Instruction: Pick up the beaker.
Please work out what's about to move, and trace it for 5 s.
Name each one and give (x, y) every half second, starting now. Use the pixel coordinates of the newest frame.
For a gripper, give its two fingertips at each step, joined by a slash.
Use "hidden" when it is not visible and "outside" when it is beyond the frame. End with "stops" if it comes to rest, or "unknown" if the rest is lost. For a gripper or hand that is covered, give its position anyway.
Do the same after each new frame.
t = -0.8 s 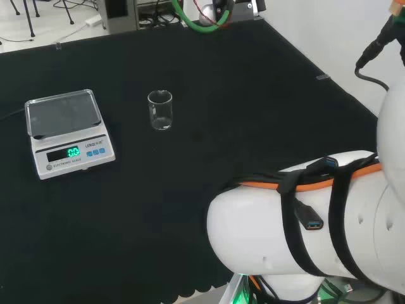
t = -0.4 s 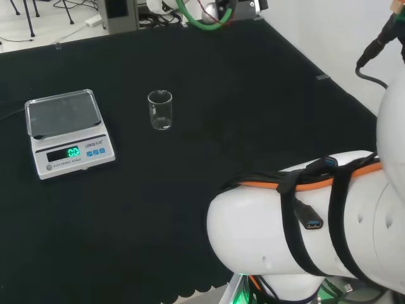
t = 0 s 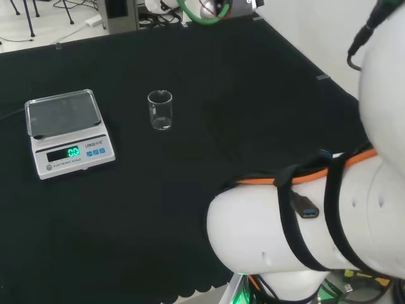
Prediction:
robot gripper: (152, 8)/(187, 16) (172, 6)/(205, 9) (154, 15)/(189, 14) (138, 36)/(173, 30) (142, 65)/(177, 56) (138, 82)/(173, 71) (134, 99)/(169, 86) (136, 109)/(169, 94) (146, 117)/(174, 102) (150, 120)/(174, 107) (147, 117)/(169, 106)

